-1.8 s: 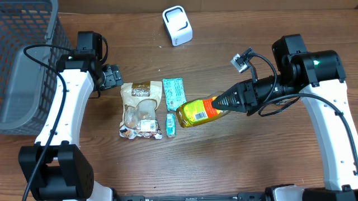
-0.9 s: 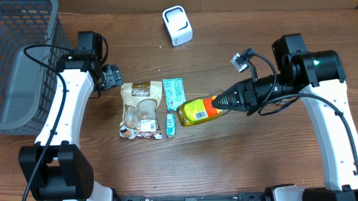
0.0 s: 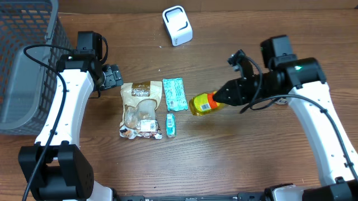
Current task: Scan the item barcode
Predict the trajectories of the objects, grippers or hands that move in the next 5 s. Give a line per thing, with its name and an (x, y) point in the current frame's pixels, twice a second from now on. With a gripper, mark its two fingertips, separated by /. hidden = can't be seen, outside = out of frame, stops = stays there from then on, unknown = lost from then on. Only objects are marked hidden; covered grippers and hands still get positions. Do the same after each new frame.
yellow liquid bottle: (208, 103) (204, 56) (202, 15) (194, 7) hidden (179, 3) (177, 6) (179, 5) (218, 35) (247, 61) (254, 74)
robot's right gripper: (215, 97)/(220, 96) (212, 52)/(220, 49) (207, 18)/(216, 14) (185, 7)/(193, 1) (180, 7)/(187, 2) (178, 10)/(183, 6) (174, 18)/(179, 12) (176, 15)/(181, 10) (217, 29)/(225, 26) (252, 58)/(260, 58) (253, 68)/(261, 69)

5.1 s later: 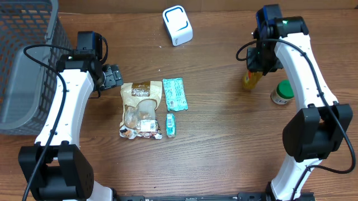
yellow liquid bottle: (253, 76) (253, 84) stops
robot's right gripper: (252, 71)/(260, 71) (246, 79)/(264, 80) (241, 55)/(265, 56) (213, 65)/(238, 68) (194, 75)/(219, 75) stops

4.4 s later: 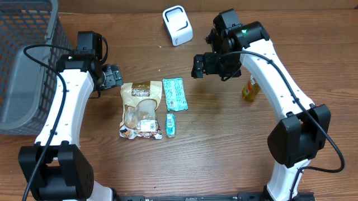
teal wipes packet: (175, 94) (175, 94) (175, 94) (175, 94) (175, 94) (175, 94) (175, 94) (176, 95) (186, 97) (191, 97) (189, 98)
robot's right gripper: (194, 75)/(219, 75) (194, 75)/(219, 75) (194, 75)/(219, 75) (194, 75)/(219, 75) (193, 72)/(218, 72) (188, 65)/(210, 65) (178, 82)/(178, 82) (173, 90)/(173, 90) (193, 94)/(193, 94) (208, 81)/(208, 81) (204, 103)/(204, 103)

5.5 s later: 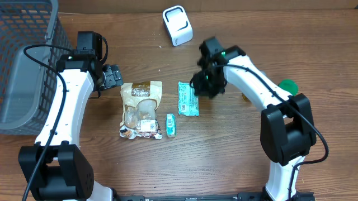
teal wipes packet: (189, 99) (189, 99) (191, 100) (195, 102) (195, 102) (195, 102) (194, 101) (193, 100) (191, 99) (190, 87) (186, 93)
robot's right gripper: (195, 93)/(198, 93) (185, 82)/(187, 82) (201, 94)/(201, 94) (201, 93)/(210, 94) (201, 90)/(215, 89) (197, 93)/(212, 92) (197, 97)/(211, 96) (196, 97)/(210, 97) (200, 97)/(201, 97) (199, 83)/(200, 83) (194, 88)/(195, 88)

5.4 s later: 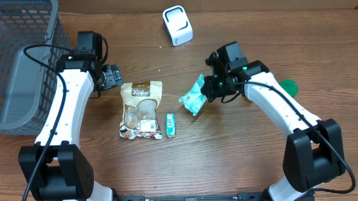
robot's left gripper: (87, 89)/(115, 81) (87, 89)/(115, 81) (87, 89)/(115, 81) (87, 89)/(115, 81) (87, 89)/(115, 81) (87, 89)/(115, 81) (87, 89)/(115, 81) (87, 89)/(115, 80) (124, 87)/(124, 86) (164, 83)/(164, 83) (184, 88)/(184, 88)
robot's right gripper: (204, 91)/(205, 91) (206, 96)/(206, 96) (206, 93)/(207, 93) (204, 92)/(211, 93) (196, 91)/(219, 94) (196, 91)/(219, 94) (196, 91)/(219, 94) (196, 91)/(219, 94) (196, 91)/(219, 94) (196, 91)/(219, 94) (195, 94)/(217, 97)

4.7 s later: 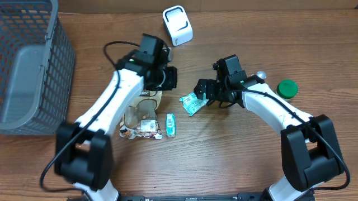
teal wipes packet: (196, 100) (196, 100) (196, 100) (196, 100) (196, 100) (195, 100) (195, 99) (193, 98) (192, 97) (190, 95) (189, 88)
robot's left gripper: (176, 83)/(176, 83) (185, 91)/(185, 91) (185, 94)/(186, 94) (187, 96)/(187, 96) (187, 100)/(187, 100) (186, 100)/(186, 100) (186, 100)/(186, 100) (185, 100)/(185, 100) (184, 100)/(184, 100) (170, 92)/(170, 92) (127, 59)/(129, 59)
robot's right gripper: (196, 91)/(218, 95) (196, 95)/(218, 98) (202, 91)/(223, 96) (201, 91)/(222, 96) (202, 91)/(220, 96) (198, 91)/(212, 95) (197, 92)/(205, 95) (195, 91)/(202, 94) (197, 92)/(198, 93) (194, 93)/(194, 93) (196, 80)/(196, 80)

